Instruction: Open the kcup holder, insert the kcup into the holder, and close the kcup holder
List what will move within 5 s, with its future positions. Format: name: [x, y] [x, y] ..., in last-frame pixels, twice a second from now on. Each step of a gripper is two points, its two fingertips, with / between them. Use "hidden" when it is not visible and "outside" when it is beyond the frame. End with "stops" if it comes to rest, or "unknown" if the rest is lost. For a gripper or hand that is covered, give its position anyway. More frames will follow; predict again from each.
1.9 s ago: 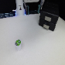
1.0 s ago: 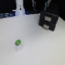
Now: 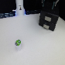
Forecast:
black K-cup holder drawer with gray handle: [49, 17] [49, 17] [49, 17] [49, 17] [49, 17] [49, 17] [49, 17] [49, 19] [48, 21] [48, 22] [47, 24]
robot gripper with teal finger pads: [43, 7]/[52, 9] [45, 11]/[53, 13] [46, 15]/[54, 18] [45, 18]/[52, 21] [44, 19]/[52, 22] [45, 19]/[51, 21] [45, 19]/[51, 22] [44, 22]/[51, 24] [43, 25]/[50, 27] [42, 27]/[49, 30] [40, 30]/[48, 33]

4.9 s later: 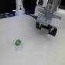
robot gripper with teal finger pads: [41, 30]/[48, 33] [38, 30]/[46, 35] [36, 30]/[44, 37] [33, 30]/[42, 40] [29, 31]/[34, 43] [26, 33]/[28, 45] [21, 35]/[22, 47] [19, 37]/[19, 49] [18, 40]/[18, 51] [18, 41]/[18, 49] [18, 42]/[18, 48]

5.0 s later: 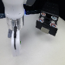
white K-cup with green lid: [18, 45] [20, 42] [22, 39] [26, 31] [34, 21] [42, 14] [47, 12] [48, 13] [49, 15] [49, 17] [50, 15]
robot gripper with teal finger pads: [18, 42]/[18, 48] [20, 39]/[20, 44] [22, 35]/[22, 41] [25, 27]/[27, 33] [32, 17]/[36, 22] [39, 11]/[44, 14] [44, 9]/[50, 11] [46, 10]/[51, 13] [47, 12]/[52, 14] [47, 14]/[53, 16] [48, 12]/[53, 15]

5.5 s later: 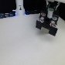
white K-cup with green lid: [50, 13] [49, 16] [48, 16] [48, 16] [48, 16] [48, 16] [48, 17] [49, 16] [49, 15] [48, 17] [48, 18]
robot gripper with teal finger pads: [48, 10]/[53, 12] [47, 13]/[52, 16] [46, 13]/[52, 16] [46, 13]/[51, 15] [46, 14]/[51, 16] [46, 14]/[52, 16] [46, 14]/[51, 17] [47, 13]/[52, 15] [47, 12]/[52, 14] [46, 14]/[52, 16] [46, 15]/[51, 17]

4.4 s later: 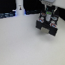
white K-cup with green lid: [48, 16] [48, 18] [48, 20] [47, 20] [47, 21] [47, 21] [47, 21] [47, 21] hidden hidden hidden
black K-cup holder drawer with gray handle: [47, 24] [47, 24] [47, 24] [47, 24] [47, 24] [47, 24] [47, 24] [47, 24] [47, 24] [48, 23] [48, 22]
robot gripper with teal finger pads: [46, 13]/[52, 16] [46, 15]/[51, 17] [45, 17]/[51, 19] [45, 17]/[52, 19] [45, 16]/[54, 19] [44, 15]/[55, 18] [42, 19]/[53, 23] [40, 27]/[52, 31] [40, 32]/[52, 35] [41, 33]/[52, 34] [43, 31]/[52, 31]

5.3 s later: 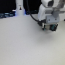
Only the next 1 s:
black K-cup holder drawer with gray handle: [48, 21] [49, 19] [49, 17]
robot gripper with teal finger pads: [44, 30]/[52, 30] [46, 26]/[54, 24] [46, 21]/[52, 20]

